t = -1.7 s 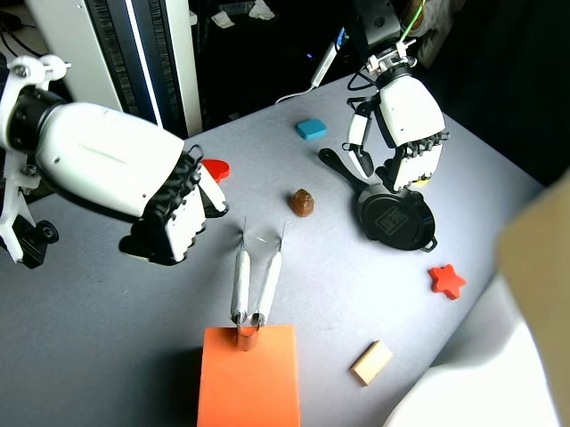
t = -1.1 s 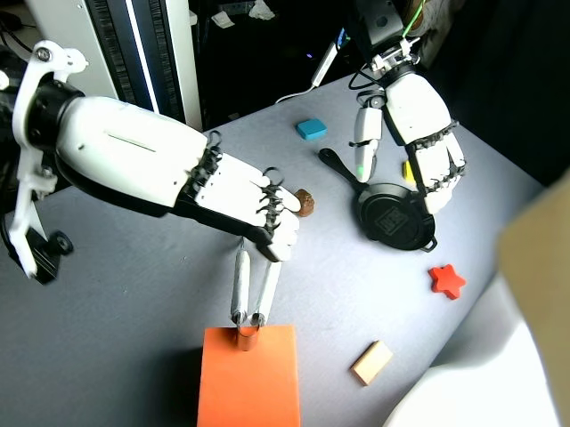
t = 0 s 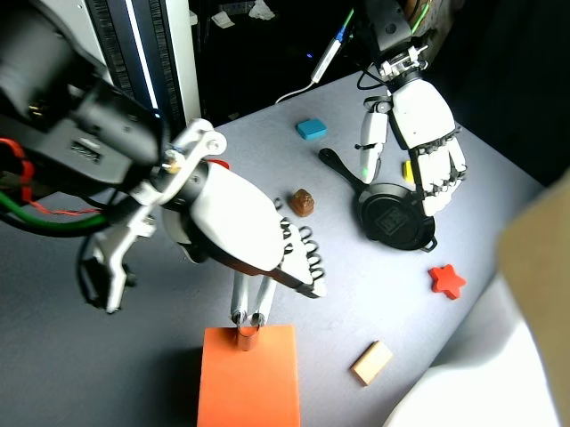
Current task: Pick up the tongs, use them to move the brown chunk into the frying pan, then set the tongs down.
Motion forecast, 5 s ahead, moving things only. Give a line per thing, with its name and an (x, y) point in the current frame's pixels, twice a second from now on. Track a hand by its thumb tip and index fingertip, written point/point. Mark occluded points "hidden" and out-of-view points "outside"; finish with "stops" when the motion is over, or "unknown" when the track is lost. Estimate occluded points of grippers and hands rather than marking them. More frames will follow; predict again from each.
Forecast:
metal tongs with white grips: (256, 284) (256, 284) (256, 284) (261, 280) (265, 278) (265, 278) (264, 278) (261, 277) (257, 272) (252, 255) (252, 245)
left robot hand: (224, 256)/(307, 254) (230, 265)/(312, 265) (234, 272)/(313, 275) (241, 274)/(314, 277) (245, 275)/(311, 278) (244, 277)/(303, 280) (247, 276)/(291, 281) (246, 275)/(284, 280) (242, 270)/(281, 275) (239, 252)/(278, 256) (239, 240)/(279, 246)
right robot hand: (367, 181)/(429, 213) (368, 181)/(430, 213) (366, 180)/(428, 213) (363, 180)/(426, 213) (364, 179)/(426, 213) (365, 179)/(427, 213) (365, 179)/(427, 213) (366, 179)/(427, 213) (366, 179)/(428, 213) (368, 180)/(430, 213) (380, 181)/(442, 211)

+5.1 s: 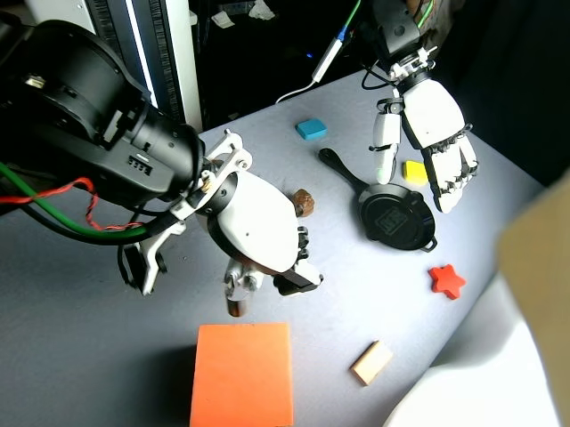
metal tongs with white grips: (252, 244) (248, 215) (262, 194) (270, 179) (255, 190) (249, 191) (249, 199) (253, 212) (261, 216) (261, 212) (260, 209)
left robot hand: (239, 238)/(279, 245) (235, 211)/(274, 219) (246, 193)/(291, 198) (255, 179)/(302, 186) (250, 180)/(288, 210) (249, 177)/(279, 215) (249, 186)/(277, 221) (252, 198)/(280, 233) (257, 201)/(289, 240) (258, 198)/(289, 236) (257, 196)/(288, 233)

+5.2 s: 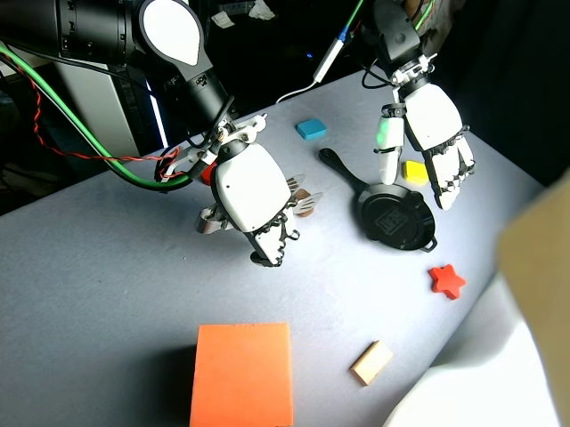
metal tongs with white grips: (259, 208) (258, 210) (262, 208) (259, 211) (258, 210) (258, 209) (263, 210) (291, 216) (337, 219) (365, 216) (369, 219)
brown chunk: (302, 203) (302, 203) (301, 202) (300, 201) (299, 201) (298, 201) (302, 203) (320, 207) hidden hidden hidden
left robot hand: (256, 195)/(288, 232) (256, 197)/(286, 234) (259, 196)/(289, 232) (257, 197)/(283, 234) (257, 197)/(278, 230) (257, 197)/(274, 227) (262, 198)/(280, 228) (290, 204)/(310, 235) (336, 207)/(358, 236) (362, 203)/(385, 231) (365, 207)/(391, 234)
right robot hand: (387, 182)/(445, 208) (388, 182)/(446, 207) (388, 182)/(446, 207) (388, 182)/(446, 207) (388, 182)/(446, 207) (388, 182)/(446, 207) (389, 183)/(447, 207) (396, 183)/(453, 207) (420, 184)/(474, 202) (425, 183)/(478, 198) (427, 182)/(479, 197)

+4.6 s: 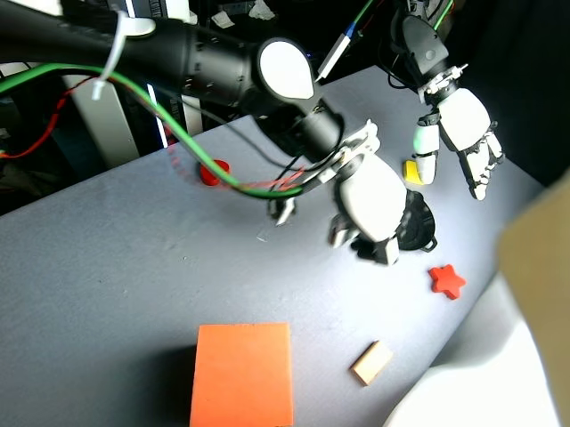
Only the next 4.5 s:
metal tongs with white grips: (370, 215) (369, 220) (368, 225) (366, 230) (315, 245) (272, 257) (267, 261) (263, 266) (260, 272) (258, 275)
left robot hand: (367, 203)/(390, 230) (365, 208)/(391, 236) (363, 212)/(392, 242) (361, 217)/(393, 248) (310, 228)/(345, 260) (269, 239)/(305, 269) (263, 244)/(300, 269) (260, 240)/(304, 262) (260, 232)/(314, 251) (259, 227)/(320, 244)
right robot hand: (427, 182)/(479, 197) (427, 182)/(479, 197) (427, 182)/(479, 197) (427, 182)/(478, 197) (406, 185)/(459, 205) (387, 187)/(441, 212) (374, 185)/(429, 214) (366, 185)/(421, 216) (360, 184)/(416, 216) (357, 183)/(413, 216)

